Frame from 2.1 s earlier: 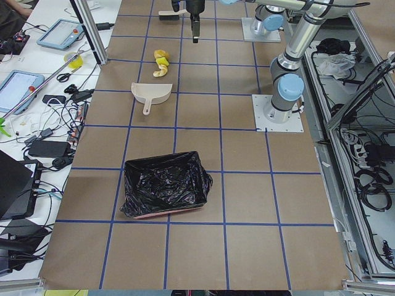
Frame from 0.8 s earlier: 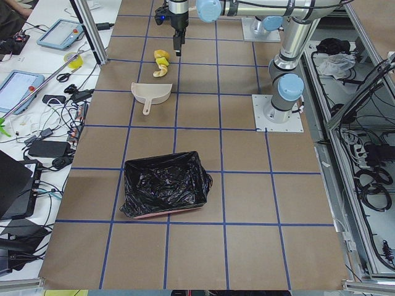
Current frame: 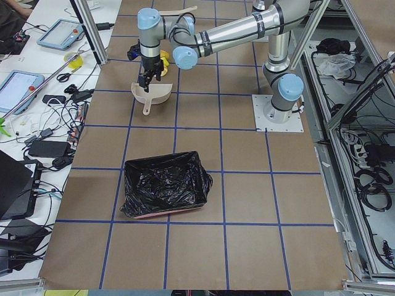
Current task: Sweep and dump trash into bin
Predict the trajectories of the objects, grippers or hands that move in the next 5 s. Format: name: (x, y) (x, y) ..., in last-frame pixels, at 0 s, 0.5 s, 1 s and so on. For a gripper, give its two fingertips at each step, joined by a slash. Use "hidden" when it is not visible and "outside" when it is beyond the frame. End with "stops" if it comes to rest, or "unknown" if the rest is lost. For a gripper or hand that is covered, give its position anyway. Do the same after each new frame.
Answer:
beige dustpan: (151, 94) (151, 94) (151, 94) (151, 94) (151, 94) (151, 94) (148, 95) (143, 95) (142, 95) (143, 95) (146, 93)
hand brush with black bristles: (174, 14) (174, 14) (174, 14) (174, 14) (173, 13) (171, 13) (169, 17) (166, 23) (166, 29) (167, 35) (166, 35)
robot's left gripper: (148, 91)/(158, 81) (140, 100)/(154, 93) (138, 105)/(153, 101) (135, 105)/(150, 102) (137, 105)/(153, 102) (138, 108)/(154, 105) (142, 111)/(156, 107) (147, 112)/(153, 111) (143, 109)/(149, 108) (143, 109)/(149, 108) (143, 104)/(150, 104)
robot's right gripper: outside (198, 5)/outside (195, 11)/(193, 4) (194, 13)/(193, 7) (194, 12)/(193, 8) (193, 11)/(192, 9) (188, 10)/(187, 8) (187, 21)/(187, 19) (188, 33)/(188, 30) stops

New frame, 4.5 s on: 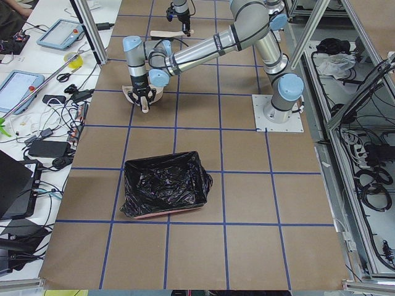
beige dustpan: (143, 95) (145, 93) (148, 91) stops
hand brush with black bristles: (167, 35) (166, 35) (166, 35) (165, 37) (165, 43) (165, 49) (165, 55) (165, 60) (164, 66) (164, 68) (164, 69)
robot's right gripper: (189, 37)/(190, 34) (190, 36)/(190, 33) (189, 36)/(190, 33) (188, 38)/(189, 35) (190, 44)/(191, 41) (189, 49)/(190, 46) (186, 55)/(187, 52) (183, 61)/(184, 59) (184, 66)/(185, 64) (185, 70)/(186, 67) (185, 72)/(187, 70)

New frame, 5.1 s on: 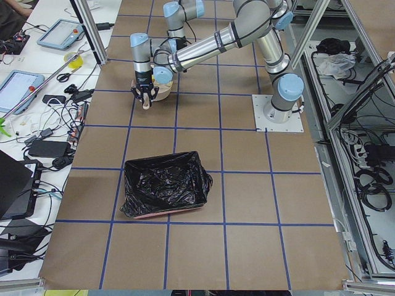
hand brush with black bristles: (164, 70) (165, 63) (166, 57) (164, 52) (158, 50) (157, 55) (156, 61) (162, 68) (166, 73) (168, 73) (166, 58)
robot's right gripper: (185, 72)/(187, 70) (186, 74)/(188, 72) (188, 73)/(190, 71) (186, 62)/(188, 60) (179, 56)/(179, 53) (177, 58)/(178, 55) (180, 61)/(180, 59) (185, 72)/(185, 69) (187, 77)/(188, 75) (189, 77)/(190, 75) (191, 67)/(193, 65)

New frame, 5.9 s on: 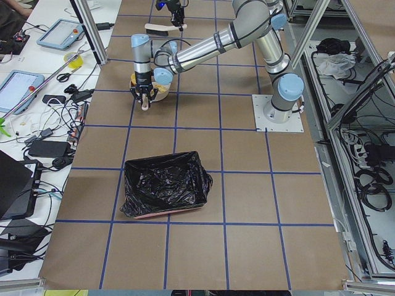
beige dustpan: (150, 91) (150, 91) (149, 89) (147, 87) (147, 88) (155, 97) (162, 107) (167, 125) (169, 151) (167, 171) (164, 190)
hand brush with black bristles: (162, 29) (163, 15) (165, 9) (168, 9) (170, 10) (171, 10) (171, 10) (171, 11) (171, 12) (173, 12) (174, 12)
round orange toy food: (137, 78) (137, 77) (136, 75) (135, 72) (135, 73) hidden hidden hidden (154, 131) (152, 145) (150, 163)
yellow sponge piece: hidden hidden hidden hidden hidden hidden (156, 104) (156, 119) (158, 147) (156, 167) (153, 186)
toy croissant: (159, 86) (159, 86) (158, 84) (157, 82) (157, 83) (163, 92) (169, 101) (174, 119) (177, 146) (176, 167) (173, 186)
robot's left gripper: (143, 107)/(149, 107) (143, 107)/(149, 107) (142, 104)/(149, 104) (141, 102)/(147, 102) (141, 104)/(147, 104) (143, 109)/(150, 110) (145, 124)/(153, 124) (147, 149)/(156, 151) (144, 180)/(153, 183) (136, 205)/(145, 208) (133, 220)/(141, 224)
robot's right gripper: (182, 32)/(184, 29) (183, 11)/(184, 8) (186, 4)/(187, 2) (189, 7)/(189, 5) (191, 7)/(191, 5) (192, 7)/(192, 5) (192, 8)/(192, 6) (192, 8)/(192, 6) (191, 9)/(191, 7) (190, 9)/(191, 4) (189, 5)/outside

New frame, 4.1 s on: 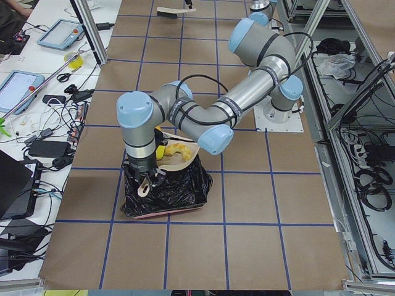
beige dustpan: (169, 155) (166, 174) (164, 192) (168, 194) (172, 196) (176, 197) (178, 193) (181, 188) (178, 175) (174, 147) (170, 116)
round orange toy food: (154, 131) (151, 148) (149, 165) hidden hidden hidden hidden (165, 171) hidden hidden (165, 169)
yellow sponge piece: (158, 152) (155, 170) (153, 188) (158, 189) (163, 190) (168, 191) hidden hidden (171, 197) stops
toy croissant: (178, 150) (175, 170) (173, 188) (177, 188) (182, 188) (186, 187) (186, 185) (186, 183) (191, 187) stops
robot's left gripper: (143, 185)/(152, 188) (135, 208)/(144, 211) (133, 222)/(142, 225) (134, 226)/(143, 229) (144, 221)/(153, 224) (149, 214)/(159, 216) (159, 206)/(168, 208) (157, 191)/(167, 193) (153, 175)/(163, 177) (155, 152)/(164, 154) (157, 127)/(165, 128)
robot's right gripper: (191, 9)/(191, 6) (190, 9)/(191, 3) (189, 4)/outside outside outside outside outside stops

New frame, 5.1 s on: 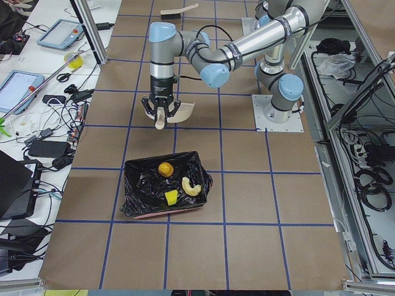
beige dustpan: (169, 112) (163, 104) (156, 97) (153, 93) stops
robot's left gripper: (157, 124)/(165, 125) (156, 110)/(163, 110) (150, 107)/(157, 107) (145, 105)/(151, 105) (145, 105)/(151, 106) (143, 106)/(153, 106) (139, 102)/(155, 103) (138, 90)/(156, 92) (152, 80)/(170, 79) (166, 69)/(183, 63) (178, 57)/(191, 47)

